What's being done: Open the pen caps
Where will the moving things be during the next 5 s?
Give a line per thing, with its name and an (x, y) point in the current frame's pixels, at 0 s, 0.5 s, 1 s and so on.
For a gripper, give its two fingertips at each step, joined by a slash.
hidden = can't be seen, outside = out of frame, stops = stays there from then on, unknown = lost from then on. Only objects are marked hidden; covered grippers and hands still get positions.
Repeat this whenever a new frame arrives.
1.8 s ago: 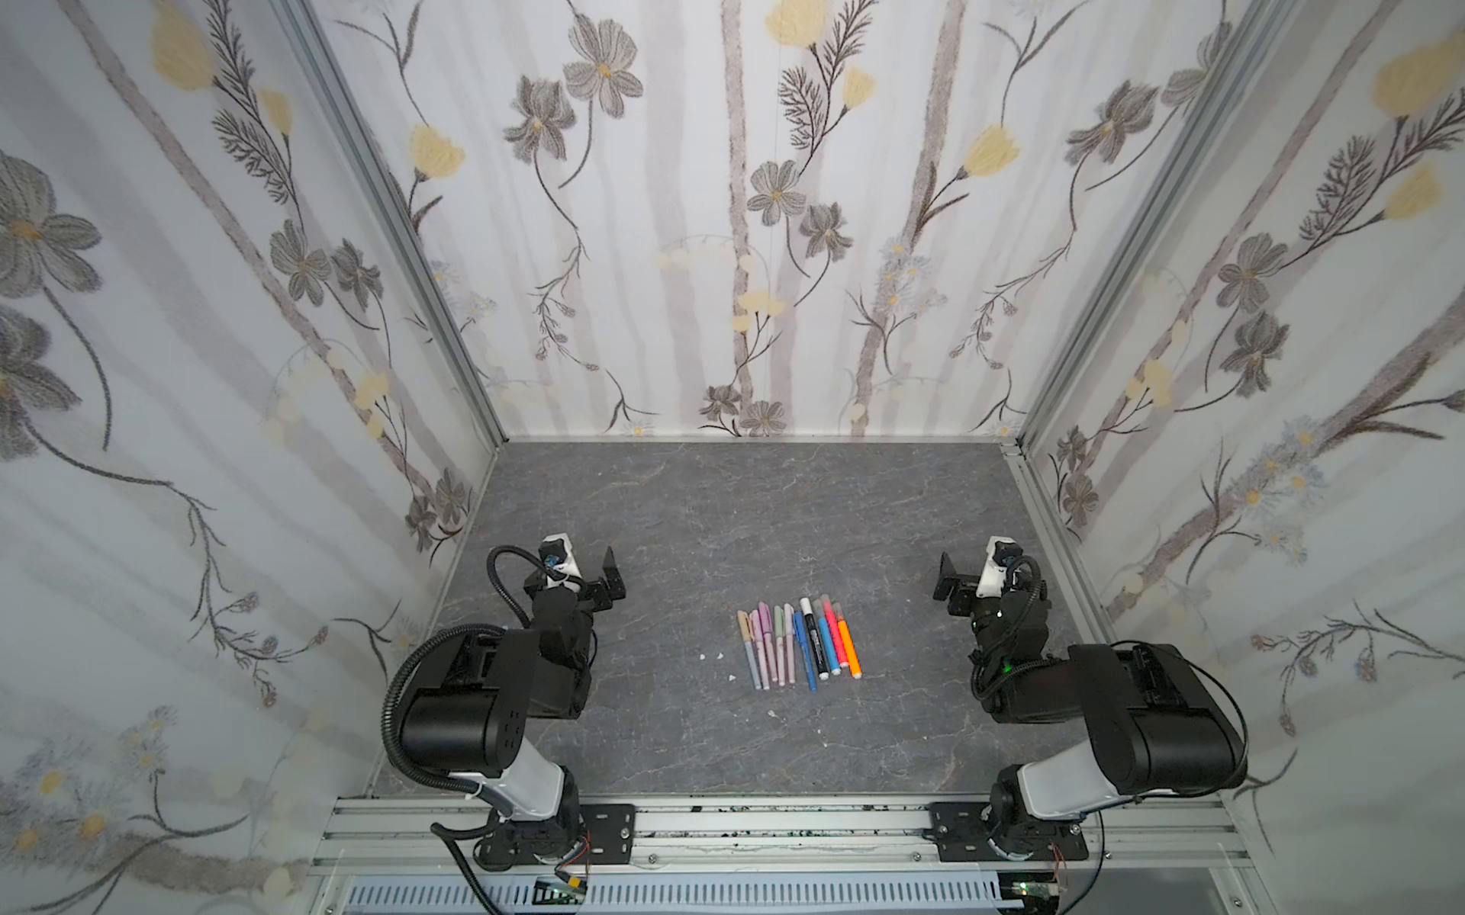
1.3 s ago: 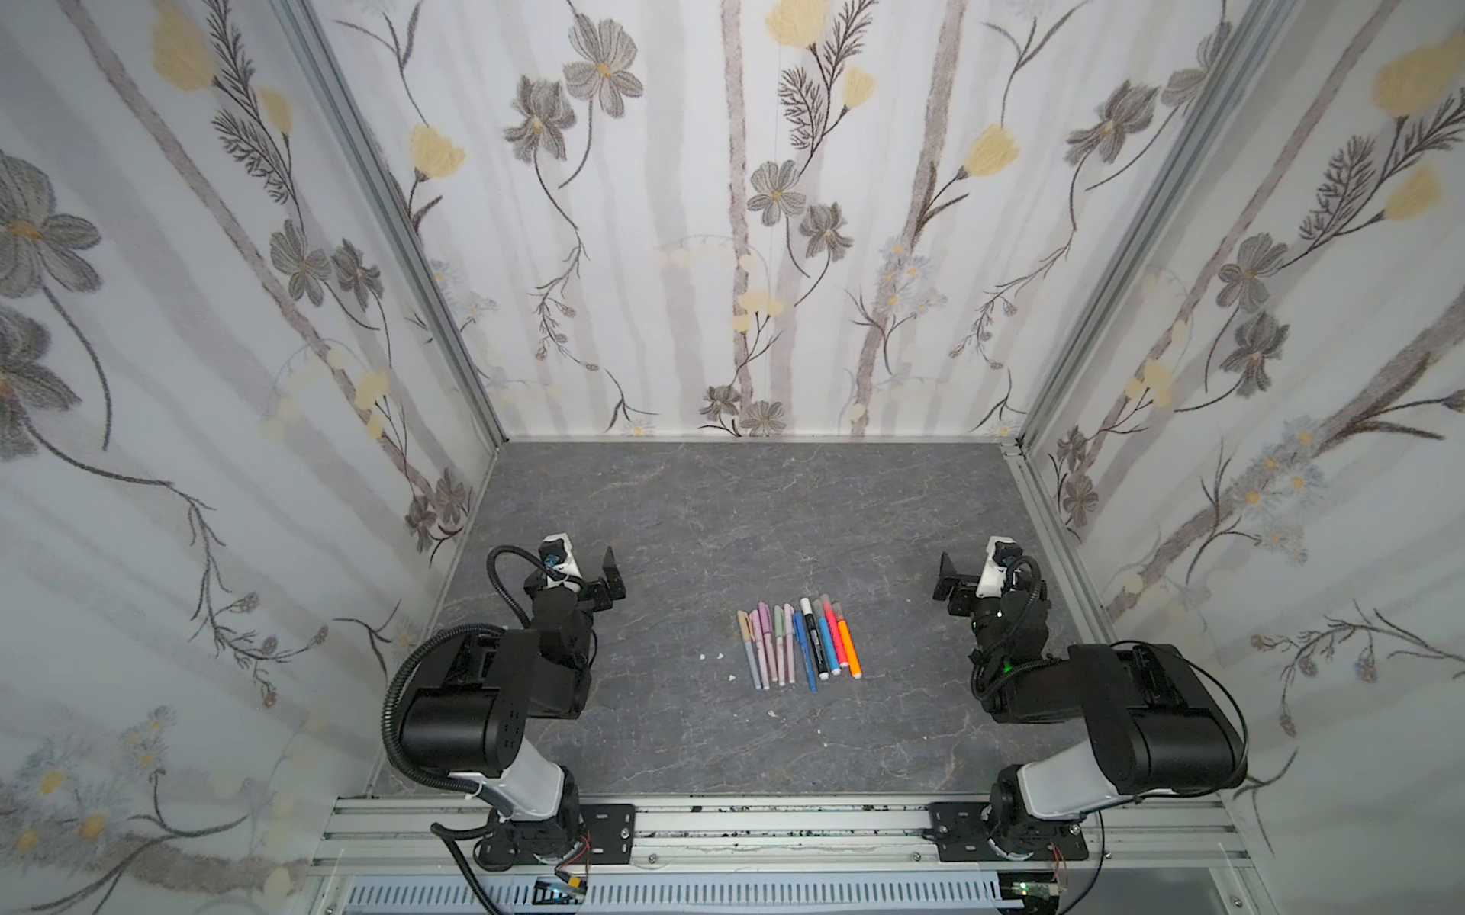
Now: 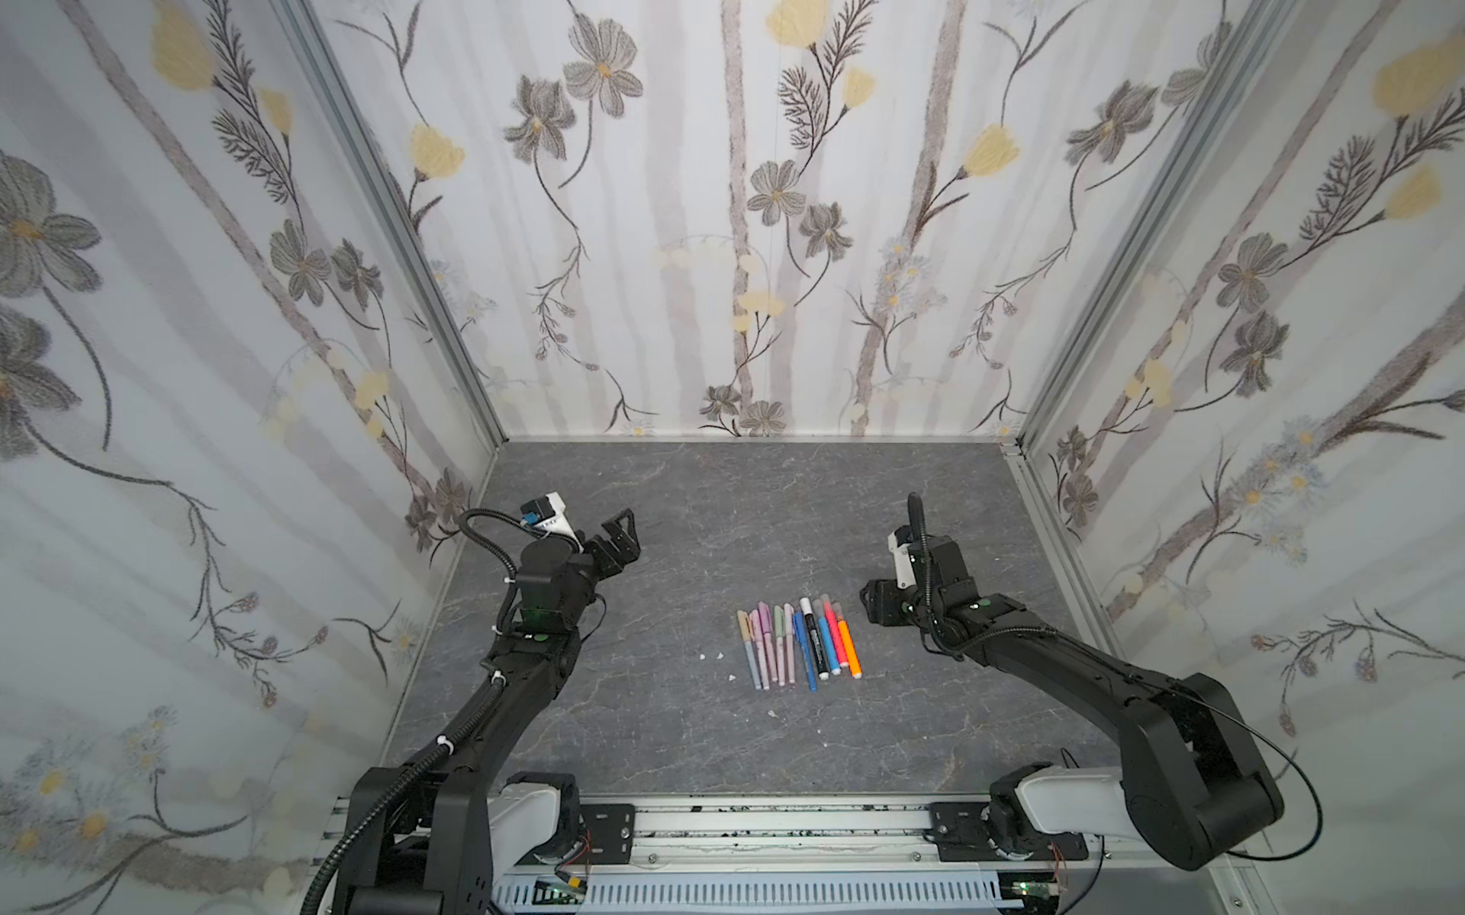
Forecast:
orange highlighter: (847, 645) (847, 645) (847, 645) (848, 645) (856, 645) (858, 623) (848, 602) (836, 590) (831, 586) stops
translucent orange cap: (838, 615) (838, 615) (838, 615) (840, 615) (847, 614) (844, 588) (833, 568) (822, 562) (818, 557) (814, 551) (810, 545)
left gripper: (632, 512)/(623, 510) (637, 522)/(630, 518) (640, 525)/(633, 520) (642, 526)/(635, 522) (673, 521)/(668, 515) (751, 533)/(748, 527) (802, 548)/(799, 541) (822, 555)/(818, 546) (825, 554)/(822, 547) (821, 549)/(818, 542) (817, 544)/(815, 537)
right gripper: (861, 595)/(874, 592) (841, 617)/(855, 615) (841, 630)/(855, 628) (842, 637)/(854, 635) (848, 638)/(857, 636) (847, 614)/(857, 611) (838, 591)/(847, 589) (826, 581)/(835, 578) stops

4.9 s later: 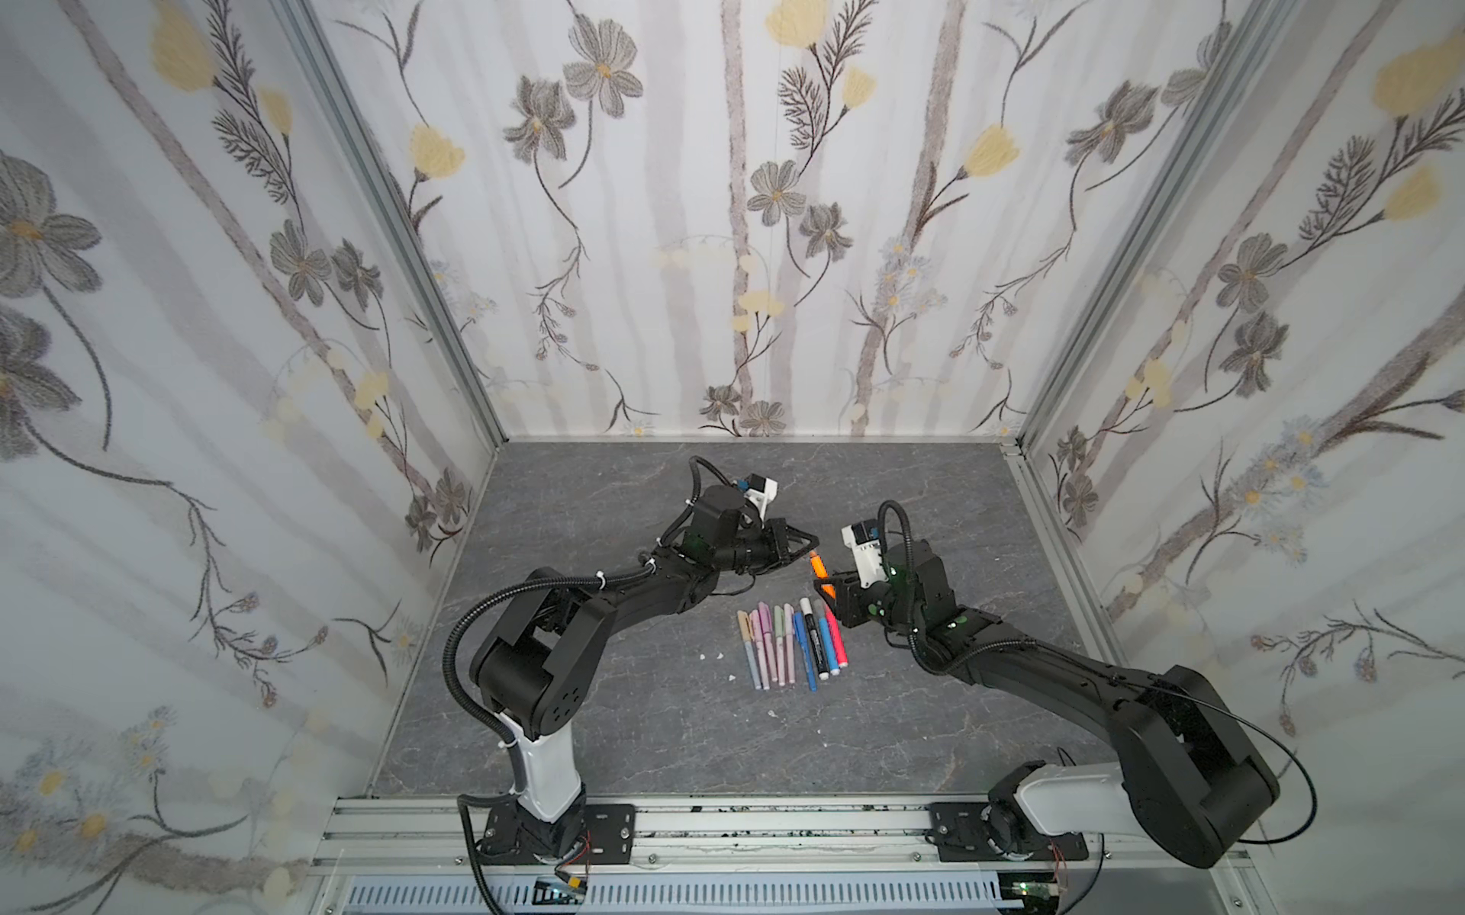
orange highlighter: (826, 583) (826, 582) (824, 583) (831, 613) (886, 606) (888, 604) (889, 600) (890, 601) (890, 602) hidden hidden
translucent orange cap: (810, 547) (809, 542) (806, 542) (765, 485) (748, 502) (739, 515) stops
left gripper: (817, 544)/(815, 538) (816, 542)/(814, 535) (813, 542)/(810, 535) (769, 487)/(767, 483) (750, 504)/(748, 500) (742, 517)/(739, 512) (744, 522)/(742, 517) (746, 522)/(742, 515) (748, 513)/(742, 504) stops
right gripper: (817, 583)/(829, 579) (814, 579)/(828, 574) (813, 579)/(826, 574) (822, 613)/(833, 606) (879, 604)/(888, 602) (881, 606)/(890, 604) (881, 602)/(891, 600) (881, 606)/(894, 603) (862, 599)/(876, 596) (833, 616)/(846, 614) (831, 628)/(844, 625)

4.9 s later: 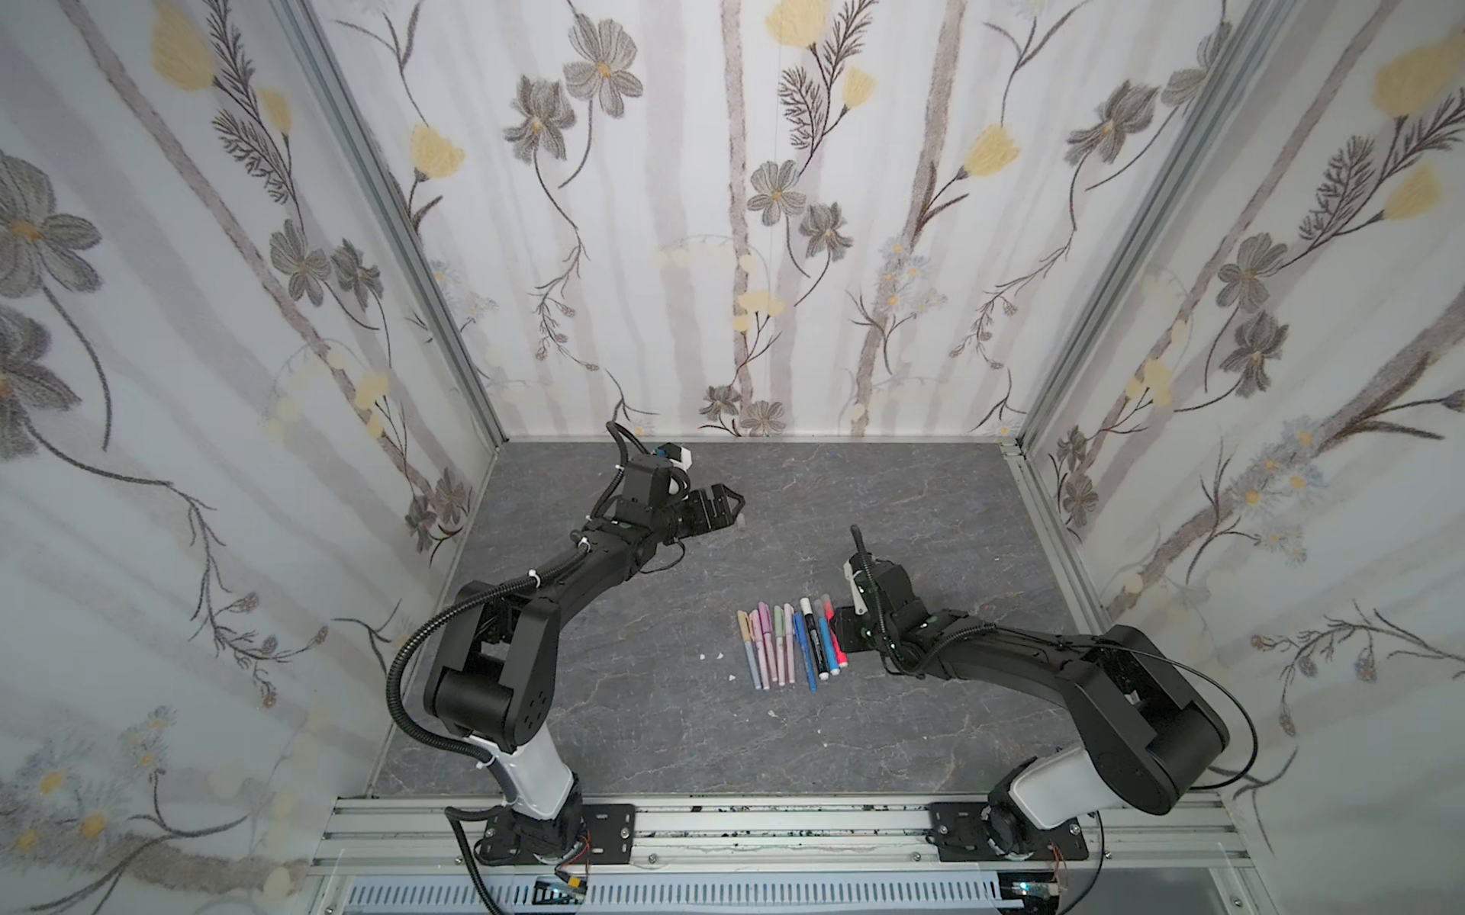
pink highlighter: (835, 636) (838, 636) (846, 638) (847, 604) (838, 593) (835, 591) (831, 595) (829, 591) (823, 586) stops
translucent pink cap: (826, 606) (829, 606) (835, 608) (833, 570) (827, 561) (824, 559) (822, 560) (819, 555) (812, 548) stops
left gripper: (744, 503)/(739, 496) (739, 501)/(735, 494) (744, 503)/(739, 496) (802, 537)/(799, 528) (834, 551)/(831, 541) (833, 554)/(830, 546) (831, 556)/(829, 549) (828, 552)/(826, 545) (821, 548)/(819, 541) stops
right gripper: (831, 627)/(845, 624) (831, 631)/(842, 629) (837, 631)/(847, 629) (838, 593)/(847, 591) (829, 579)/(838, 577) (826, 577)/(835, 575) (822, 576)/(831, 574) stops

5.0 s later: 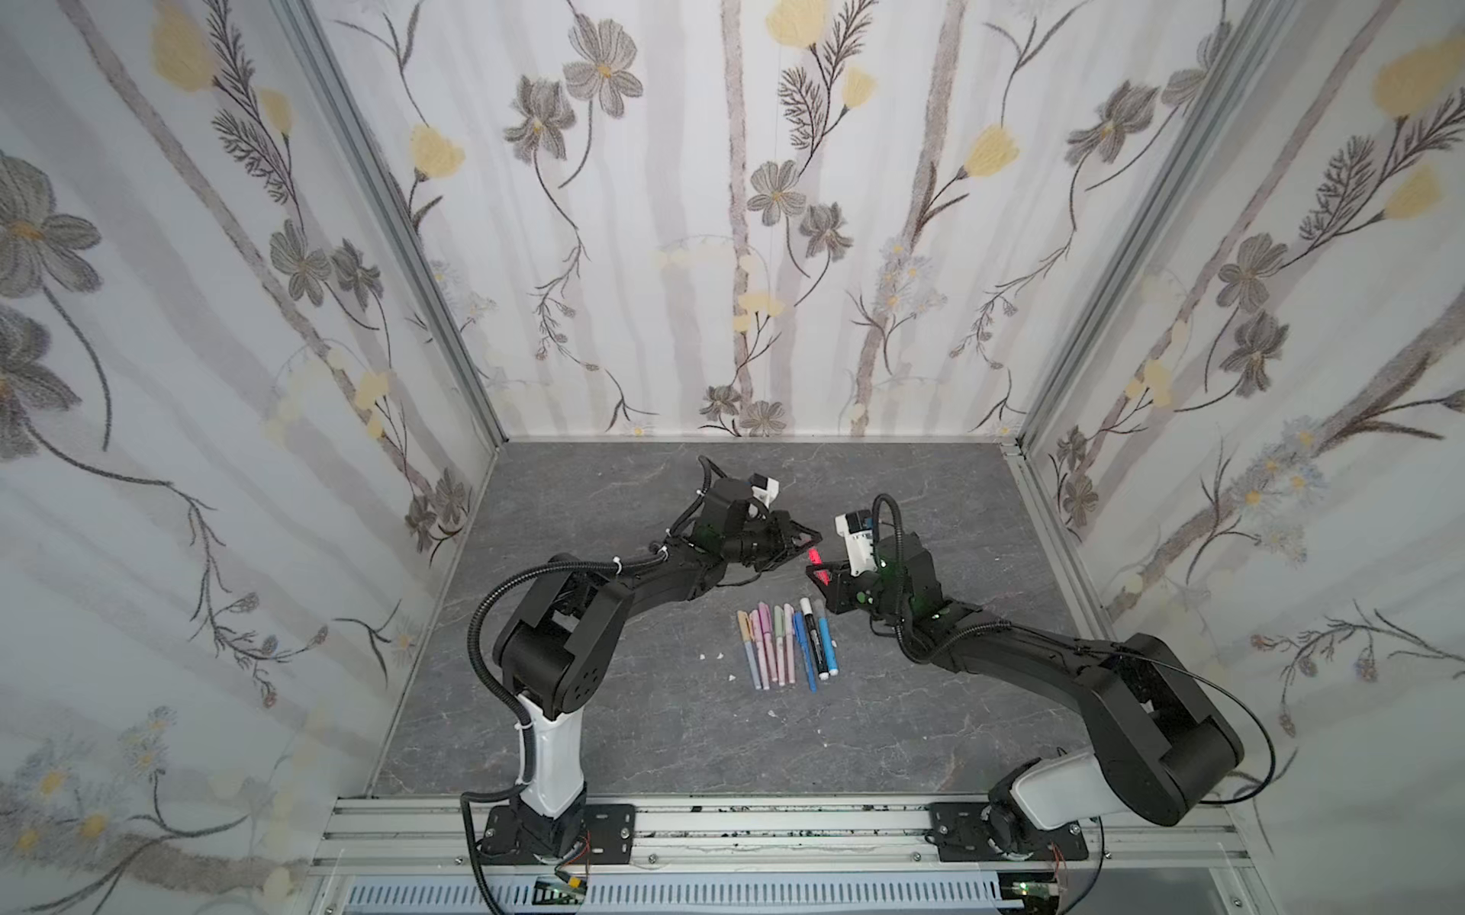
pink highlighter: (824, 579) (837, 588) (852, 599) (865, 608) (864, 602) (866, 604) (870, 604) (872, 604) hidden (872, 604) (872, 604)
translucent pink cap: (810, 540) (780, 532) (745, 523) (711, 515) (705, 519) (706, 520) (709, 521) (714, 519) (726, 523) stops
left gripper: (820, 540)/(817, 533) (787, 533)/(785, 527) (749, 525)/(747, 519) (714, 517)/(711, 513) (707, 522)/(705, 517) (708, 522)/(706, 518) (711, 523)/(709, 519) (716, 522)/(714, 517) (728, 524)/(726, 519) stops
right gripper: (810, 574)/(824, 570) (824, 585)/(838, 582) (841, 599)/(853, 596) (856, 610)/(867, 608) (856, 604)/(866, 602) (857, 603)/(869, 601) (859, 598)/(873, 595) (854, 583)/(868, 581) (822, 605)/(836, 603) (816, 626)/(829, 624) (819, 639)/(832, 637)

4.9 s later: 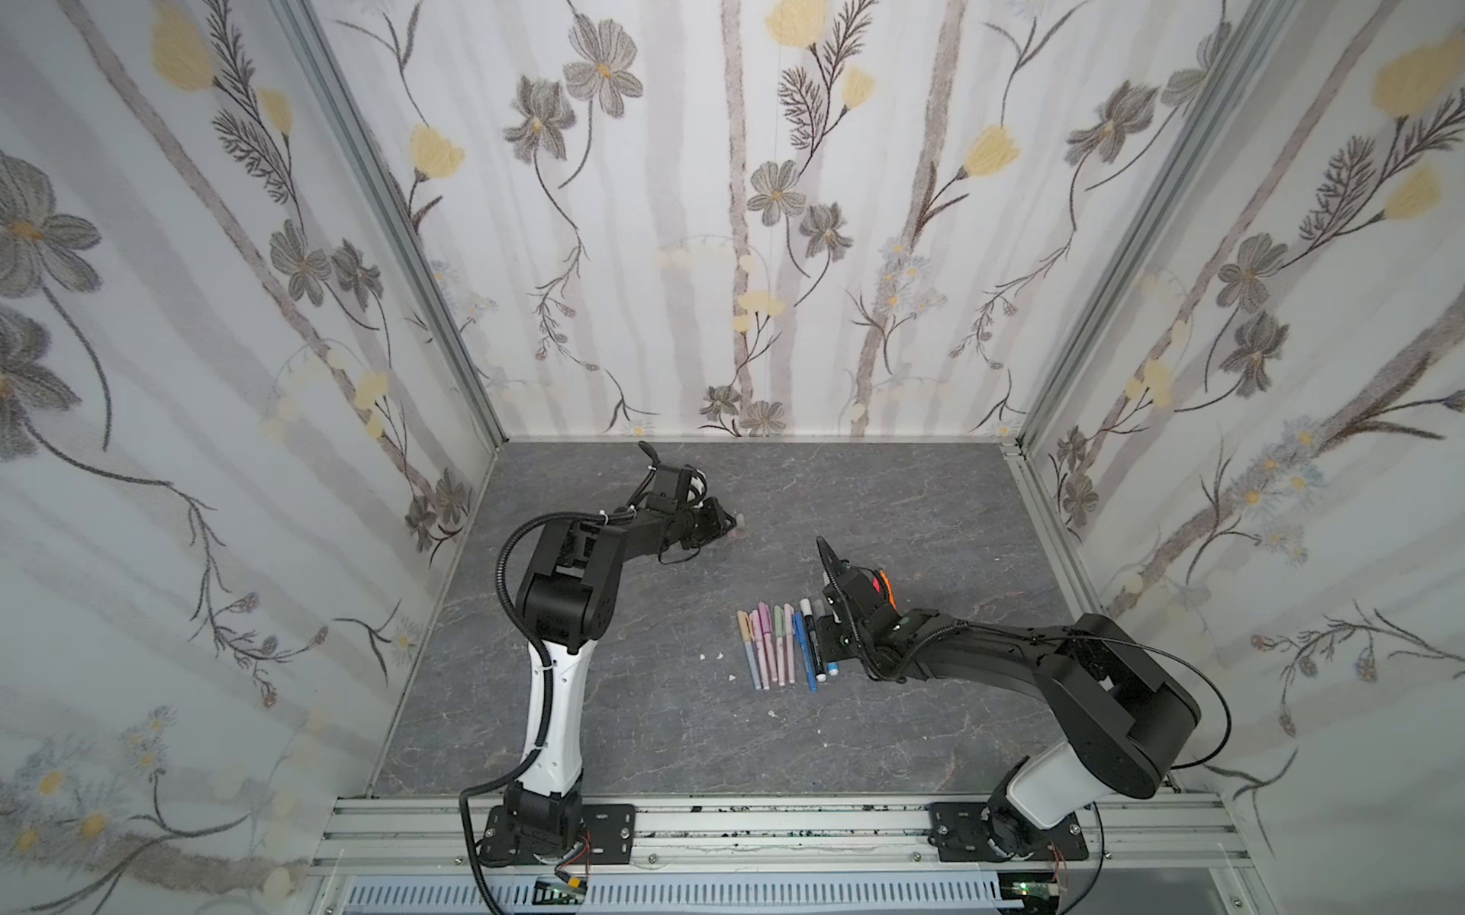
light blue highlighter: (826, 643) (831, 643) (832, 643) (837, 644) (845, 637) (838, 616) (824, 606) stops
translucent blue cap: (817, 608) (822, 608) (823, 608) (827, 609) (832, 603) (824, 580) (810, 567) stops
left gripper: (735, 526)/(732, 522) (739, 526)/(735, 517) (731, 503)/(727, 495) (728, 492)/(723, 485) (744, 512)/(740, 504) (776, 536)/(774, 527) (801, 547)/(799, 538) (813, 560)/(810, 552) stops
right gripper: (817, 638)/(831, 636) (824, 643)/(833, 640) (825, 643)/(835, 640) (829, 643)/(839, 640) (835, 634)/(845, 632) (829, 609)/(838, 607) (815, 597)/(824, 592) stops

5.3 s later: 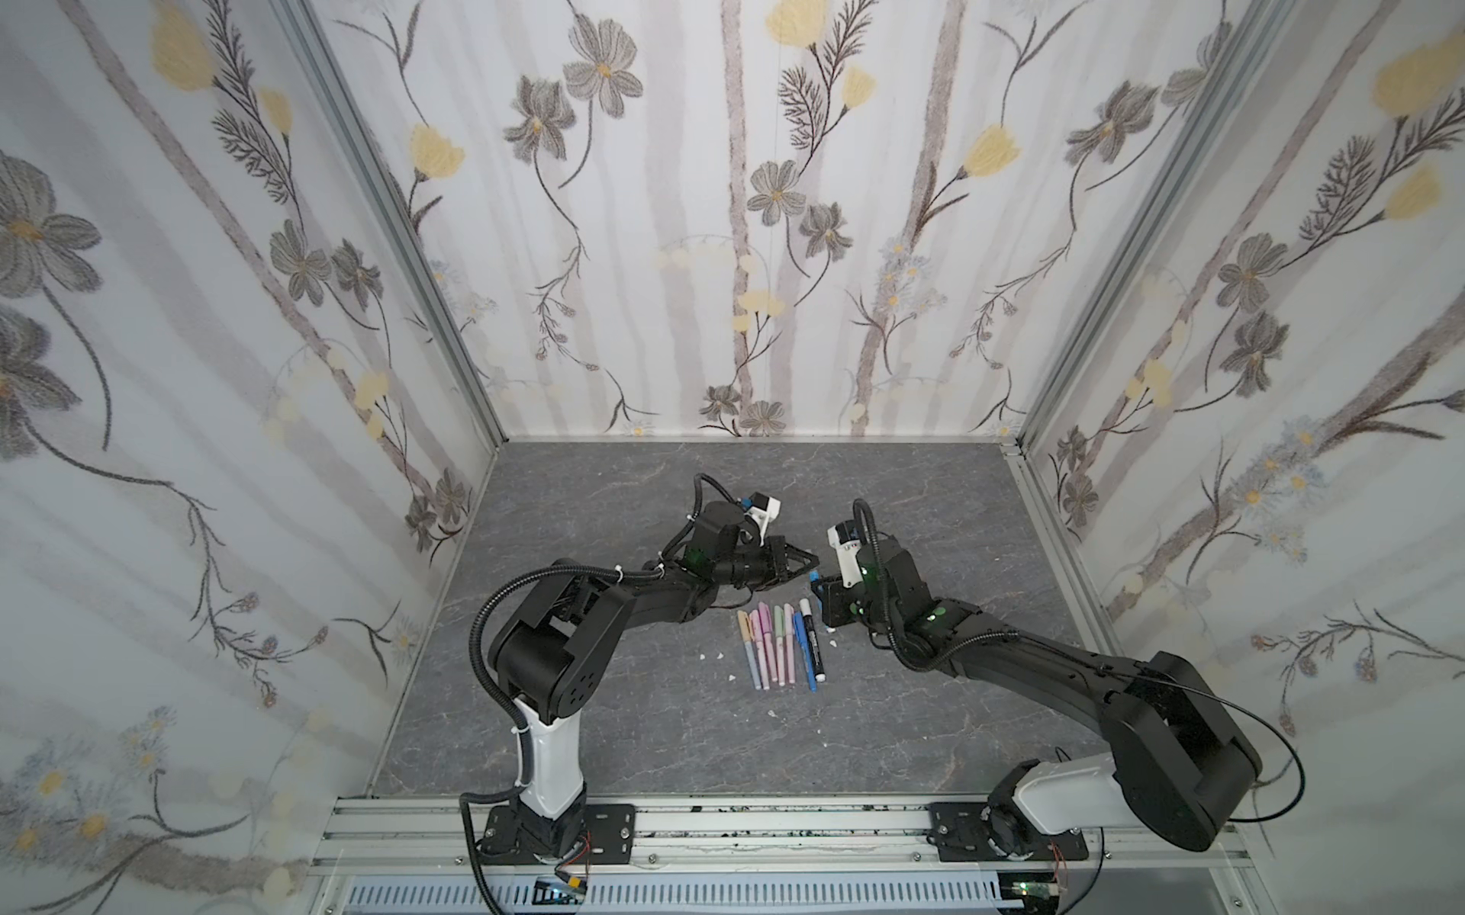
light blue highlighter: (824, 604) (824, 596) (828, 586) (834, 595) (842, 611) (850, 611) (853, 613) (857, 613) (861, 613) hidden hidden
translucent blue cap: (813, 563) (813, 559) (817, 550) (798, 523) (743, 508) (698, 523) (697, 530) (701, 533) (710, 531) stops
left gripper: (820, 563)/(817, 556) (820, 559)/(817, 552) (824, 550)/(822, 543) (804, 524)/(802, 517) (747, 509)/(744, 503) (700, 524)/(698, 519) (699, 531)/(697, 527) (703, 533)/(701, 528) (712, 533)/(710, 528) stops
right gripper: (813, 588)/(822, 586) (811, 586)/(824, 584) (814, 578)/(828, 576) (821, 592)/(835, 589) (832, 613)/(845, 609) (841, 613)/(852, 611) (844, 613)/(856, 611) (846, 608)/(860, 606) (845, 590)/(858, 588) (829, 604)/(843, 602) (814, 619)/(828, 616)

